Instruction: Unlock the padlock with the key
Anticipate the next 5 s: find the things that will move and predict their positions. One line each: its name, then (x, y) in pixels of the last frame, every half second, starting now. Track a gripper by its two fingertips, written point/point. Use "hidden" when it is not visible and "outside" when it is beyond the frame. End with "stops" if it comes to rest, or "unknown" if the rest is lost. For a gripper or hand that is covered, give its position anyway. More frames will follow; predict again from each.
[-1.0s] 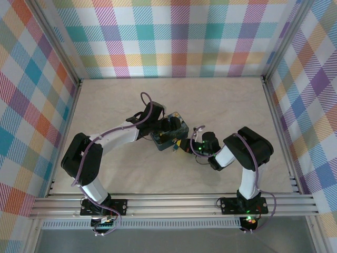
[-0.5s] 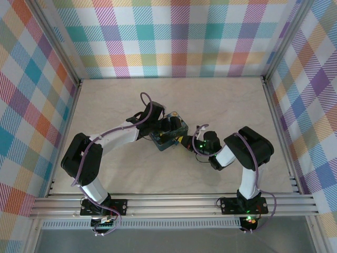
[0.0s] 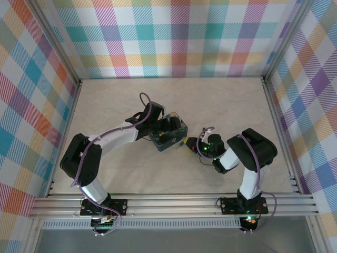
small blue padlock with key: (181, 144) (183, 141) (187, 143) (190, 151) (186, 150) (182, 148) stops
robot's left gripper: (165, 130)/(178, 125) (161, 127)/(174, 120) (151, 119)/(165, 113) (124, 126)/(141, 118) (116, 131)/(133, 122) (106, 129)/(124, 119) (94, 117)/(114, 109) (99, 129)/(118, 123) (105, 128)/(124, 126) (107, 128)/(125, 127) (106, 125)/(124, 123)
robot's right gripper: (185, 140)/(185, 140) (187, 137)/(187, 137) (191, 135)/(191, 135) (196, 138)/(196, 138) (199, 150)/(199, 150) (203, 135)/(211, 135) (222, 119)/(242, 120) (230, 127)/(248, 130) (225, 124)/(242, 125) (224, 120)/(242, 121) (224, 121)/(242, 122)

